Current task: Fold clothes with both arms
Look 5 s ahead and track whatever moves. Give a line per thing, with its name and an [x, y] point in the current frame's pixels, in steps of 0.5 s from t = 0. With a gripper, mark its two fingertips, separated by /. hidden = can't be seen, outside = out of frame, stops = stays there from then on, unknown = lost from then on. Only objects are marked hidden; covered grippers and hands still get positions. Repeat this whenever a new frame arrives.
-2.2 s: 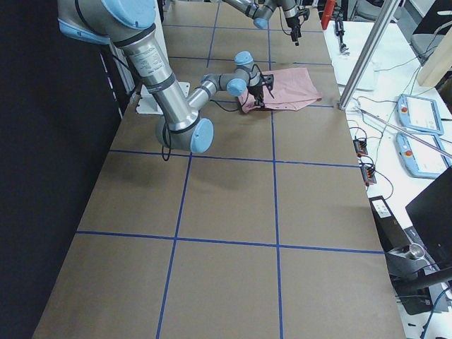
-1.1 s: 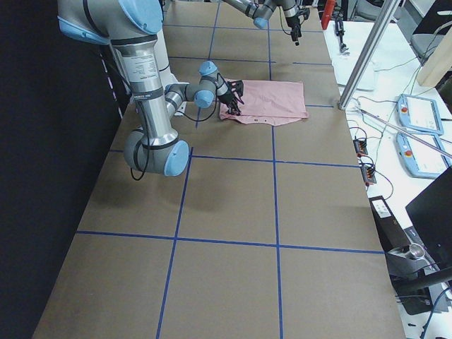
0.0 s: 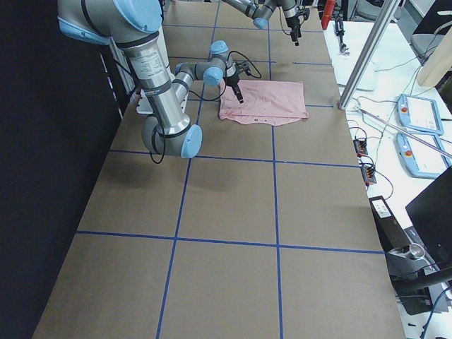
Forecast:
robot's left gripper: [299, 41]/[296, 48] [299, 41]/[296, 48] [299, 41]/[296, 49] [299, 41]/[296, 49] [299, 41]/[296, 49] [298, 41]/[296, 49] [298, 41]/[296, 49] [298, 42]/[296, 49] [292, 43]/[291, 49] [263, 50]/[262, 53] [238, 68]/[240, 70]
robot's right gripper: [239, 96]/[242, 103] [240, 104]/[241, 106] [239, 107]/[240, 109] [237, 109]/[239, 111] [237, 111]/[237, 111] [237, 112]/[237, 112] [236, 120]/[236, 120] [234, 118]/[236, 121] [232, 100]/[235, 112] [231, 91]/[231, 106] [233, 90]/[231, 105]

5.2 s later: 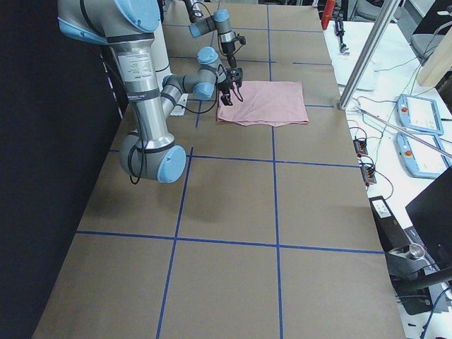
robot's left gripper: [233, 74]/[235, 76] [226, 80]/[228, 83] [222, 82]/[223, 85] [219, 83]/[220, 86] stops
robot's right gripper: [233, 90]/[231, 105] [233, 90]/[231, 105] [233, 90]/[231, 105] [233, 89]/[231, 104] [233, 89]/[231, 104] [233, 92]/[230, 106] [230, 100]/[224, 109] [225, 106]/[219, 113] [223, 107]/[217, 114] [225, 109]/[219, 116] [225, 112]/[220, 117]

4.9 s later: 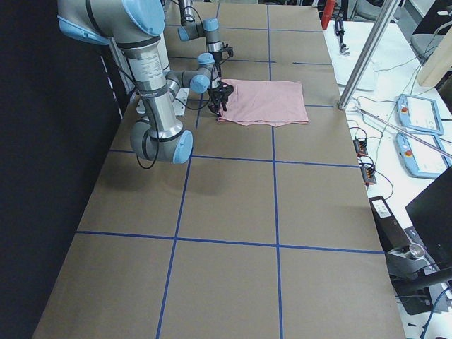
pink garment: [263, 102] [263, 102] [263, 102] [258, 100] [252, 98] [249, 97] stops
robot's left gripper: [219, 85]/[219, 85] [219, 85]/[219, 85] [219, 85]/[219, 85] [219, 84]/[219, 84] [210, 65]/[210, 65] [209, 52]/[209, 52] [228, 57]/[228, 58] [240, 67]/[240, 67] [247, 74]/[247, 74] [249, 75]/[249, 75] [255, 63]/[254, 68]
robot's right gripper: [225, 111]/[220, 117] [225, 112]/[220, 117] [225, 112]/[223, 114] [225, 112]/[224, 113] [220, 96]/[219, 96] [217, 86]/[216, 87] [239, 90]/[239, 90] [251, 96]/[250, 97] [256, 102]/[255, 102] [257, 103]/[256, 104] [258, 92]/[255, 100]

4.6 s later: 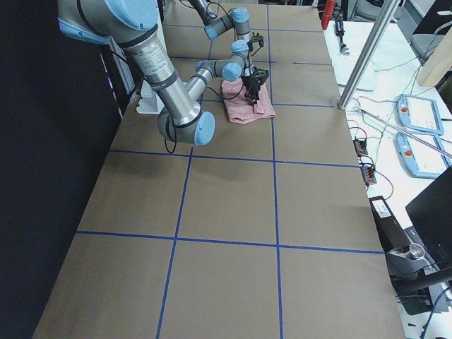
robot's left gripper: [250, 74]/[250, 75] [256, 60]/[255, 65] [257, 58]/[255, 64] [257, 58]/[255, 64] [256, 58]/[255, 64] [250, 66]/[250, 73] [247, 78]/[248, 86] [255, 77]/[256, 85] [272, 62]/[271, 71] [273, 65]/[274, 71] [268, 73]/[269, 76]
robot's right gripper: [257, 101]/[256, 104] [256, 90]/[253, 100] [246, 93]/[248, 103] [253, 99]/[256, 107] [278, 103]/[280, 110] [288, 99]/[291, 108] stops

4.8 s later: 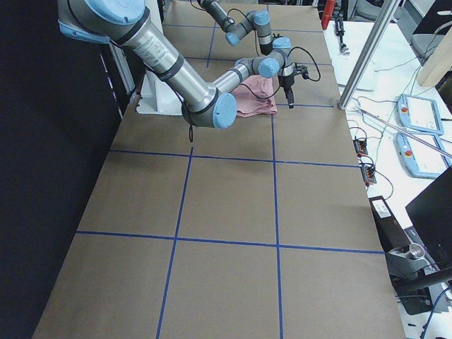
robot's left gripper: [270, 72]/[270, 75] [268, 73]/[268, 76] [265, 76]/[265, 78] [263, 76]/[263, 77] [262, 76]/[262, 76] [263, 75]/[263, 75] [266, 69]/[266, 72] [267, 63]/[266, 70] stops
robot's right gripper: [288, 99]/[291, 108] [287, 100]/[291, 109] [287, 102]/[290, 111] [286, 102]/[290, 111] [286, 102]/[289, 111] [286, 102]/[289, 111] [279, 98]/[282, 108] [269, 96]/[272, 107] [267, 97]/[269, 106] [266, 100]/[267, 104] [266, 101]/[266, 104]

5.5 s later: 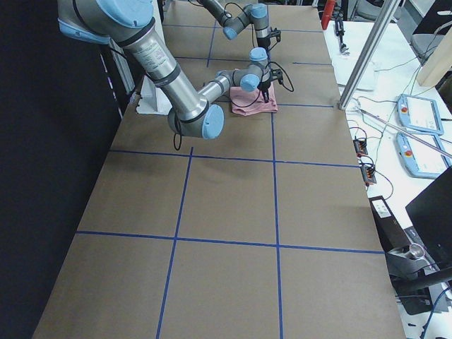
robot's left gripper: [267, 62]/[266, 69] [267, 62]/[266, 69] [266, 61]/[266, 68] [263, 46]/[260, 53] [269, 10]/[264, 18] outside/[260, 1] outside outside outside/[244, 1] outside outside
robot's right gripper: [268, 103]/[268, 103] [270, 107]/[270, 107] [273, 105]/[274, 110] [280, 109]/[284, 121] [278, 151]/[287, 167] [251, 201]/[255, 223] [233, 219]/[232, 243] [231, 220]/[230, 245] [229, 221]/[227, 246] [227, 221]/[225, 246] [229, 218]/[228, 243]

